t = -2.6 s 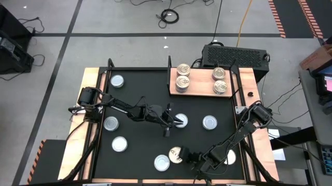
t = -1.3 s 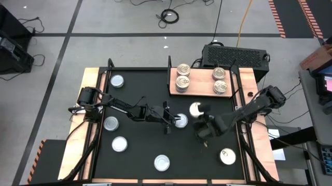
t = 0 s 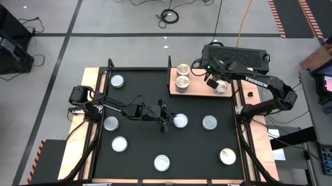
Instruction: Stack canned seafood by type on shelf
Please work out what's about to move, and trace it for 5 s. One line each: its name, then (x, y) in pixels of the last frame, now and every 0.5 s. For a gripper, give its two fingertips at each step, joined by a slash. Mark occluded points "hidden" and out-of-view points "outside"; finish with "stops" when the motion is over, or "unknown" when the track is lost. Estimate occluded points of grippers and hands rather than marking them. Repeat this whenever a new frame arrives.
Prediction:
left gripper: (176, 114)/(176, 117) (176, 114)/(176, 117) (176, 114)/(176, 117) (176, 114)/(176, 117) (176, 114)/(176, 117) (176, 114)/(176, 117) (176, 114)/(176, 117) (179, 116)/(178, 119) (182, 120)/(181, 123) stops
right gripper: (219, 68)/(214, 76) (222, 67)/(215, 76) (223, 67)/(216, 76) (223, 67)/(216, 76) (223, 67)/(216, 76) (223, 67)/(215, 78) (210, 75)/(203, 85) (205, 110)/(203, 120) (215, 137)/(213, 147) (222, 143)/(216, 150) (228, 150)/(219, 153)

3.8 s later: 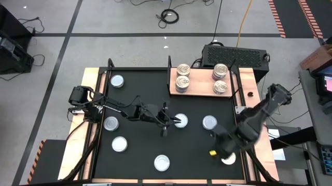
gold pull-tab can: (227, 156) (227, 156) (227, 156) (227, 156) (226, 153) (224, 150) (223, 147) (215, 143) (211, 145) stops
right gripper: (212, 134)/(212, 146) (219, 141)/(215, 149) (226, 147)/(218, 152) (232, 153)/(220, 154) (231, 151)/(219, 152) (230, 148)/(218, 150) (229, 145)/(217, 148) (220, 142)/(209, 144) (217, 144)/(205, 147) (217, 144)/(205, 150) (218, 144)/(205, 151)

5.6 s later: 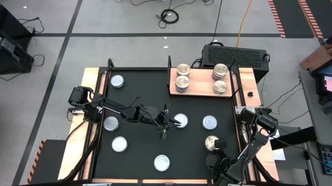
gold pull-tab can: (212, 143) (213, 139) (204, 134) (201, 138) (200, 139) (200, 139) (199, 140) (198, 140) (200, 130) (205, 112) (214, 92)
right gripper: (218, 141)/(206, 148) (219, 137)/(206, 143) (210, 133)/(198, 137) (215, 135)/(205, 146) (215, 136)/(208, 148) (211, 138)/(207, 145) (206, 139)/(205, 144) (204, 137)/(205, 143) (206, 127)/(206, 133) (212, 110)/(210, 116) (220, 92)/(215, 98)

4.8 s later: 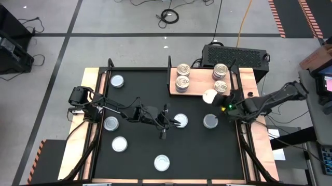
gold pull-tab can: (210, 97) (220, 85) stops
left gripper: (181, 123)/(180, 126) (181, 123)/(180, 126) (181, 123)/(180, 126) (181, 123)/(180, 126) (181, 123)/(180, 126) (181, 123)/(180, 125) (181, 122)/(180, 124) (179, 125)/(178, 129) (182, 129)/(180, 135) (189, 126)/(188, 134) (186, 122)/(186, 131)
right gripper: (216, 96)/(213, 103) (225, 85)/(219, 91) (225, 84)/(219, 90) (225, 82)/(218, 88) (225, 82)/(217, 88) (217, 91)/(211, 97) (204, 106)/(201, 111) (197, 123)/(197, 129) (199, 137)/(199, 143) stops

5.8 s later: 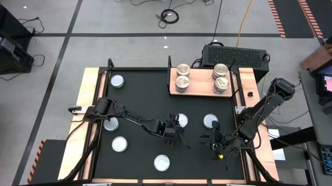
silver can: (181, 120) (181, 120) (182, 119) (190, 115) (200, 100) (205, 90) (204, 84) (204, 80) (203, 78) (202, 78) (202, 80)
left gripper: (181, 115)/(183, 127) (181, 114)/(183, 126) (181, 113)/(184, 126) (189, 109)/(191, 122) (197, 94)/(201, 107) (202, 85)/(206, 97) (201, 79)/(205, 91) (200, 75)/(205, 87) (199, 73)/(204, 84) (199, 73)/(205, 85) (201, 75)/(205, 86)
right gripper: (200, 136)/(200, 143) (200, 136)/(200, 142) (201, 135)/(201, 142) (206, 134)/(206, 139) (209, 133)/(209, 139) stops

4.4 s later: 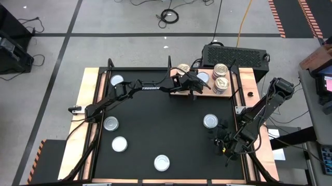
left gripper: (199, 73)/(204, 85) (201, 75)/(205, 86) (202, 77)/(206, 87) (198, 79)/(201, 89) (168, 84)/(169, 93) (163, 88)/(163, 95) (158, 92)/(157, 97) (155, 96)/(153, 99) (155, 96)/(153, 99) (157, 101)/(155, 104) (165, 125)/(163, 127)
right gripper: (209, 132)/(209, 138) (209, 132)/(209, 138) (209, 132)/(209, 138) (209, 126)/(208, 132) (209, 100)/(208, 107) (207, 92)/(204, 100) (206, 84)/(201, 92) (204, 77)/(198, 85) (204, 73)/(198, 82) (205, 78)/(199, 87) (198, 110)/(197, 114)

